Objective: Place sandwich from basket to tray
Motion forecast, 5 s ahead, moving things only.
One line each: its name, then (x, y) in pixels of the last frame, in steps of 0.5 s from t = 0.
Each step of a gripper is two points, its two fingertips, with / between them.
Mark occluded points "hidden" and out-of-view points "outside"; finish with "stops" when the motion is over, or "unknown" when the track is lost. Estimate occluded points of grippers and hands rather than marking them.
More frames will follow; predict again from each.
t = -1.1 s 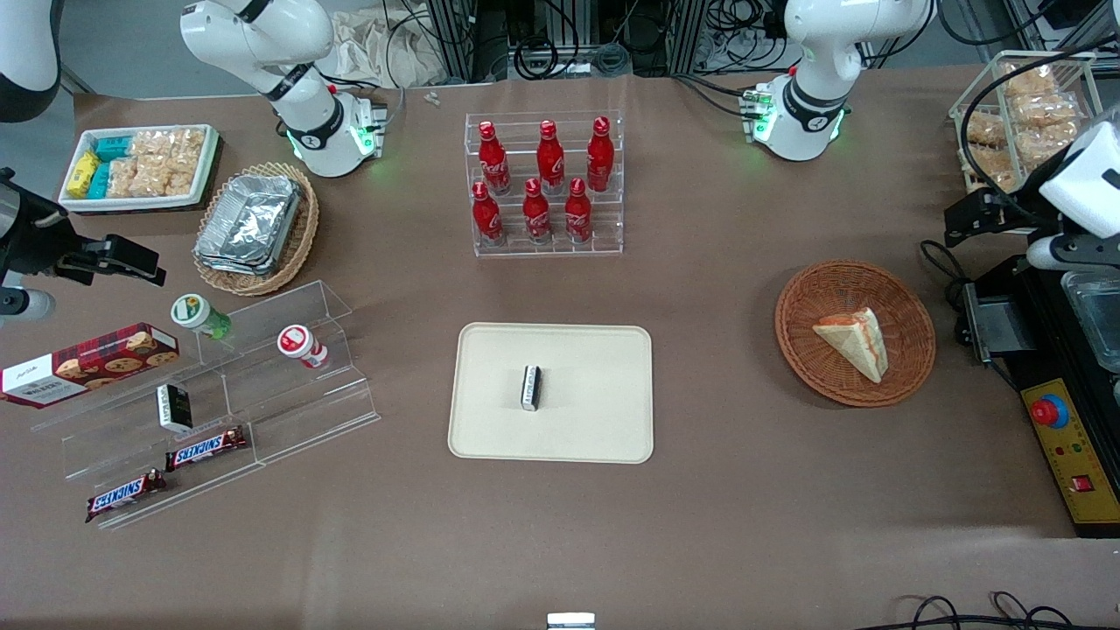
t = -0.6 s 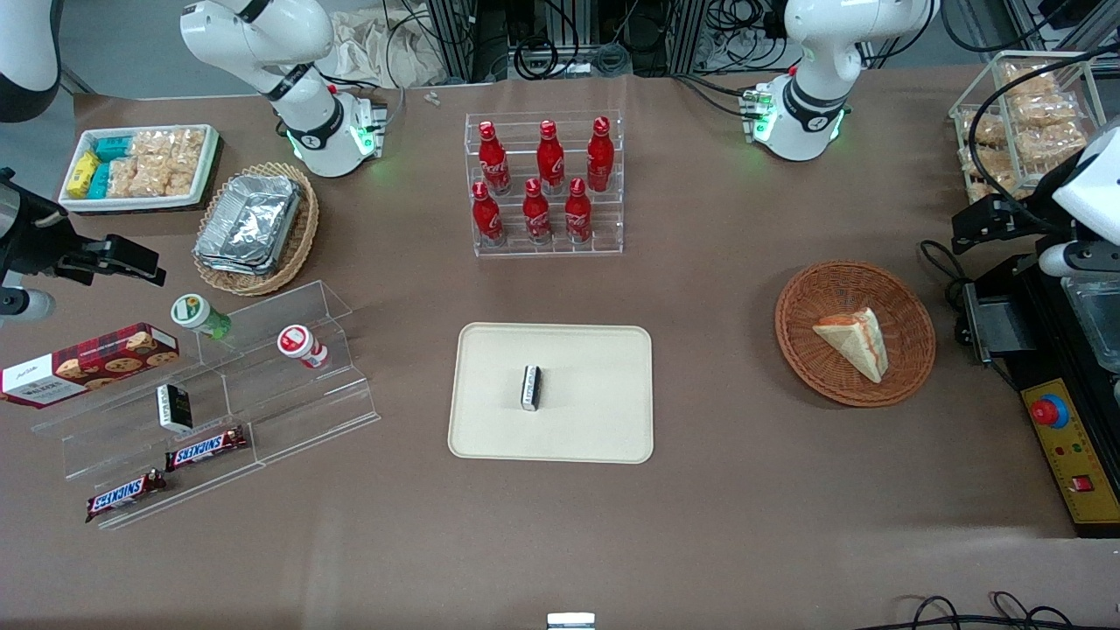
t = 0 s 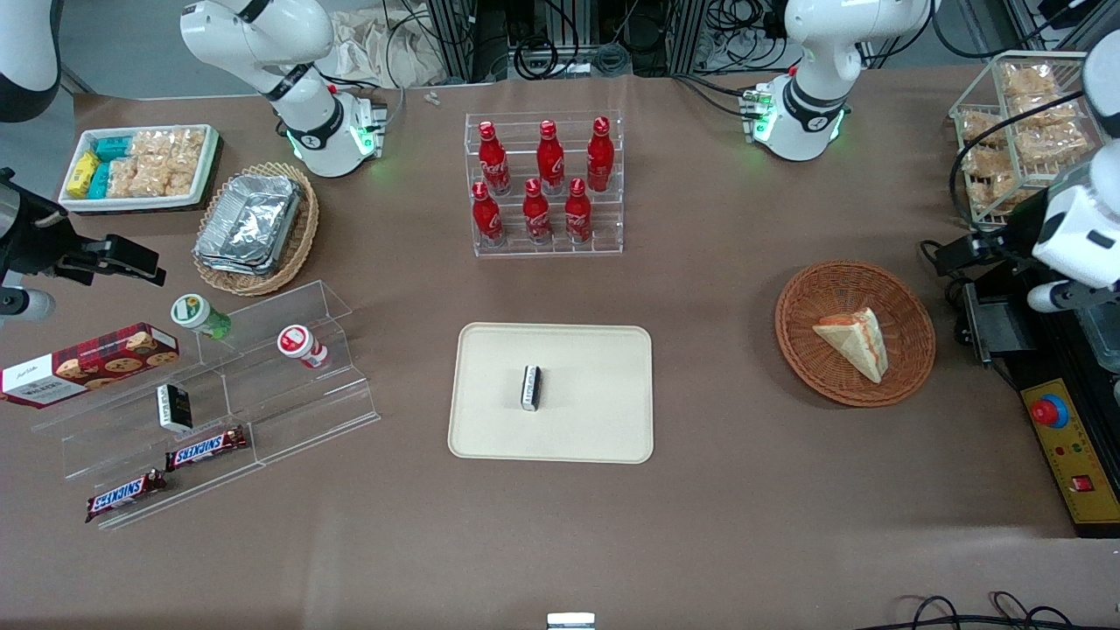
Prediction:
wrapped triangular sandwich: (856, 341) (856, 341) (856, 341) (856, 341) (856, 341) (856, 341) (854, 343) (885, 317) (932, 277) (930, 244) (751, 280)
gripper: (940, 269)/(1005, 257) (887, 301)/(933, 277) (875, 317)/(914, 293) (865, 333)/(896, 304) (856, 337)/(887, 307) (849, 341)/(879, 312) (840, 344)/(855, 326) (846, 341)/(854, 331) (908, 284)/(917, 277) (920, 220)/(933, 215) (738, 240)/(752, 240)

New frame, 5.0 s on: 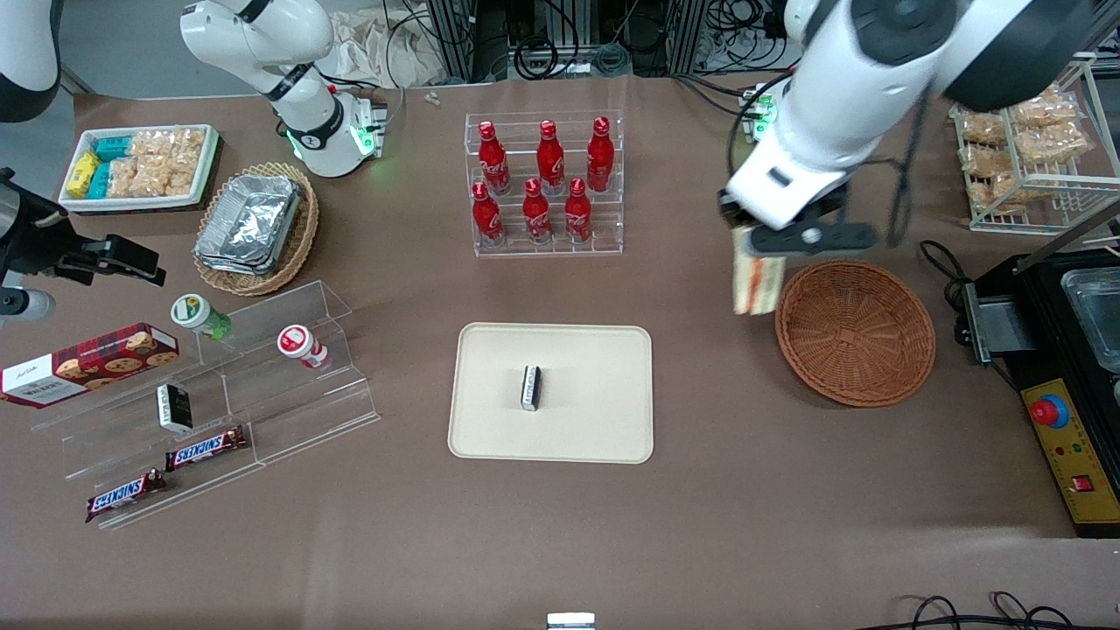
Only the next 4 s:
wrapped triangular sandwich: (758, 273) (647, 375) (625, 397) (614, 400) stops
gripper: (748, 234)/(761, 234) (646, 333)/(658, 334) (618, 375)/(628, 375) (608, 378)/(617, 378) (598, 380)/(631, 380) (590, 381)/(638, 381) (626, 402)/(682, 391) (746, 358)/(809, 343) (881, 310)/(949, 309)

